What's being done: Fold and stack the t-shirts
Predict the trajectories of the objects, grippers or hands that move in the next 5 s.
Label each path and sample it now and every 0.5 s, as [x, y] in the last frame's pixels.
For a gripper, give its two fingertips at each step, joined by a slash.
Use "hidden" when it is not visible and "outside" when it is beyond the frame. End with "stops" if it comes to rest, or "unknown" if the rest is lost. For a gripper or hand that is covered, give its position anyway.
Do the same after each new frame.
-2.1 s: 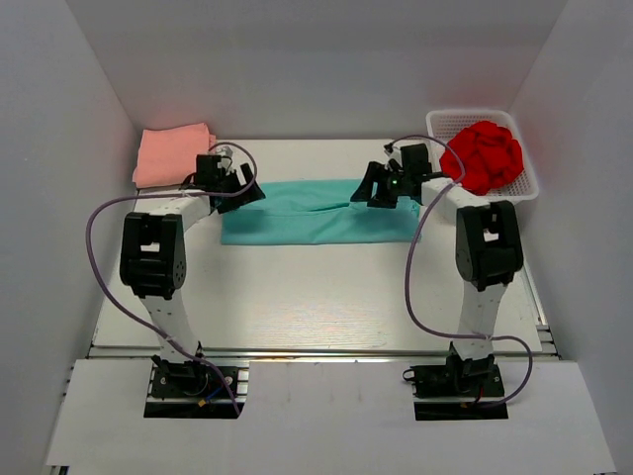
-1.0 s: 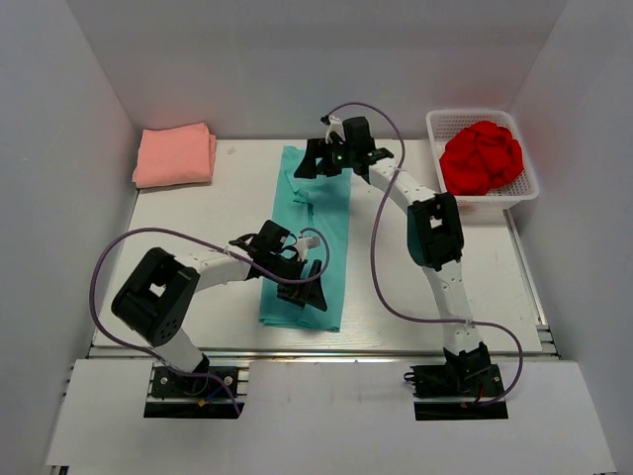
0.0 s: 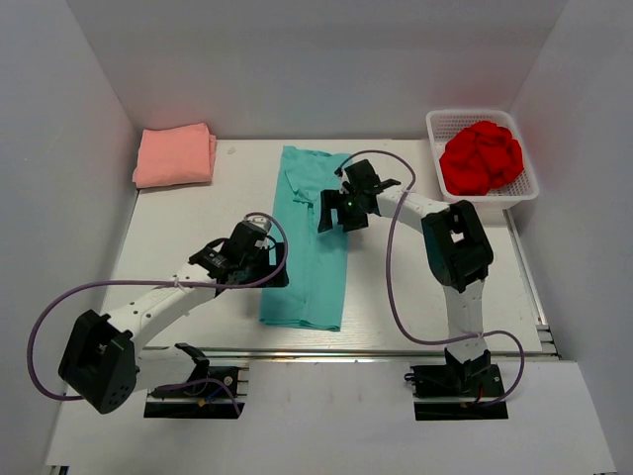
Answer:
teal t-shirt: [309, 239] [319, 225] [323, 224] [323, 224] [324, 225] [324, 226] [323, 209] [322, 200] [322, 194] stops
robot's left gripper: [255, 281]/[287, 281] [264, 292]/[295, 293] [282, 304]/[306, 310] [295, 310]/[302, 312] [300, 308]/[300, 308] [300, 301]/[300, 301] [291, 237]/[291, 237] [285, 200]/[285, 200] [286, 184]/[286, 184] [276, 177]/[304, 179] [269, 209]/[299, 212]
robot's right gripper: [320, 230]/[343, 229] [329, 208]/[352, 208] [352, 244]/[378, 243] [360, 297]/[380, 298] [365, 299]/[365, 299] [359, 293]/[359, 293] [351, 226]/[351, 226] [349, 197]/[349, 197] [347, 186]/[347, 186] [339, 177]/[357, 181] [348, 208]/[370, 212]

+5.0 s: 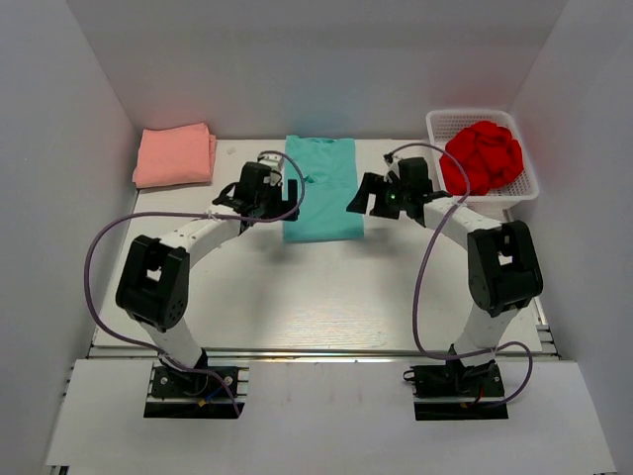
teal t-shirt: [321, 190] [321, 190] [322, 199] [325, 222] [332, 241] [334, 237] [334, 216] [333, 195] stops
robot's left gripper: [269, 209]/[299, 212] [280, 241]/[297, 242] [295, 245]/[295, 245] [293, 260]/[293, 260] [295, 258]/[295, 258] [298, 227]/[298, 227] [296, 202]/[296, 202] [296, 166]/[302, 166] [288, 167]/[311, 167] [311, 162]/[332, 164] [308, 179]/[327, 182]
robot's right gripper: [348, 208]/[370, 212] [348, 230]/[364, 235] [356, 237]/[356, 237] [364, 262]/[364, 262] [372, 259]/[372, 259] [374, 230]/[374, 230] [371, 205]/[371, 205] [359, 161]/[370, 165] [354, 169]/[374, 173] [335, 174]/[351, 177] [344, 192]/[355, 199]

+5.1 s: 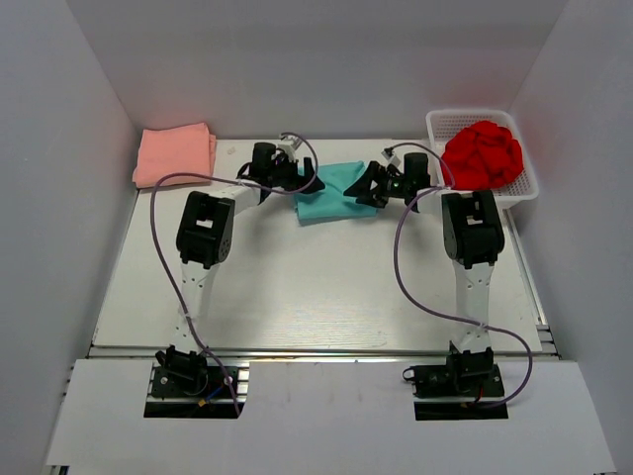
teal t-shirt: [333, 192] [326, 255] [326, 264] [326, 263] [321, 254] [292, 216] [245, 161] [200, 140] [179, 150] [167, 155] [163, 157]
robot's left gripper: [307, 183]/[326, 187] [293, 233]/[313, 239] [272, 239]/[297, 243] [286, 261]/[303, 263] [295, 252]/[295, 252] [273, 193]/[273, 193] [229, 144]/[229, 144] [185, 117]/[185, 117] [154, 133]/[154, 133] [118, 142]/[148, 142] [139, 143]/[171, 142]
robot's right gripper: [344, 194]/[355, 201] [340, 266]/[354, 268] [348, 252]/[365, 247] [357, 249]/[379, 246] [363, 247]/[386, 244] [366, 248]/[391, 247] [366, 249]/[391, 247] [366, 248]/[390, 247] [363, 242]/[388, 242] [358, 236]/[383, 237] [355, 236]/[379, 237]

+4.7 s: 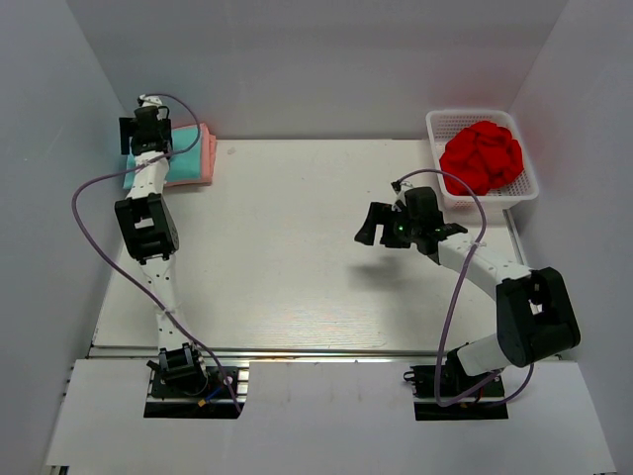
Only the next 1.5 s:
robot's left gripper: [125, 144]/[155, 143] [155, 123]/[187, 120] [272, 215]/[302, 222] [266, 239]/[297, 246]
robot's right gripper: [357, 237]/[381, 239] [357, 233]/[381, 233] [369, 258]/[392, 257] [367, 260]/[389, 258]

